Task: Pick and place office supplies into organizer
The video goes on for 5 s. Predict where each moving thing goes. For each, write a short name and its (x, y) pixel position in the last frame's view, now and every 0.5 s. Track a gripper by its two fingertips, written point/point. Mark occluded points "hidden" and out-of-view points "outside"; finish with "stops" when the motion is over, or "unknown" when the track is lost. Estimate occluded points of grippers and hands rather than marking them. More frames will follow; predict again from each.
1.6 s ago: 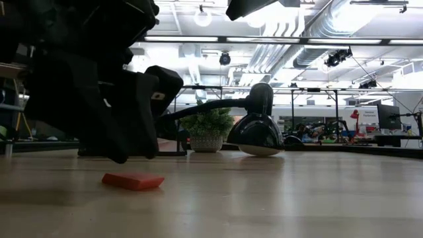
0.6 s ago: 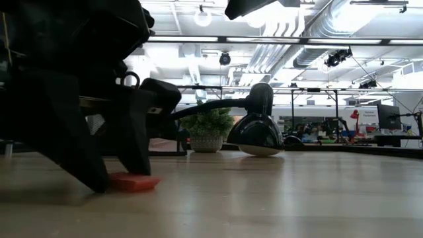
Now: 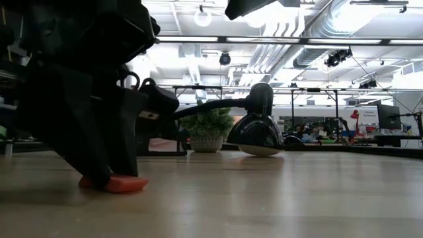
red eraser: (113, 183) (108, 164) (107, 147) (109, 131) (111, 116) (109, 116) (112, 128) (108, 146) stops
robot's left gripper: (119, 188)/(103, 190) (110, 177)/(91, 179) (123, 129)/(112, 131) (141, 94)/(139, 95) (119, 110)/(118, 111) (117, 113)/(117, 115) (117, 113)/(115, 117) (117, 112)/(115, 117) (123, 62)/(121, 61) (116, 52)/(114, 50) (117, 34)/(117, 34)
robot's right gripper: (232, 15)/(238, 14) (233, 16)/(239, 14) (236, 14)/(242, 11) (235, 11)/(241, 9) (234, 10)/(240, 8) (234, 10)/(240, 8) (234, 9)/(240, 8) (237, 9)/(243, 7) (280, 31)/(281, 25) (310, 58)/(311, 58) (314, 80)/(314, 80)

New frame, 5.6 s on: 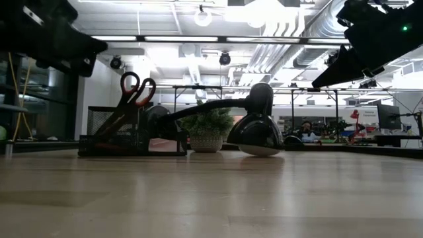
robot's right gripper: (313, 86)/(313, 86) (311, 88)/(311, 88) (313, 96)/(313, 96) (313, 114)/(313, 114) (307, 99)/(307, 99) (321, 86)/(321, 86) (327, 61)/(327, 61) (332, 54)/(332, 54) (333, 57)/(333, 57) (330, 60)/(330, 60) (330, 60)/(330, 60)

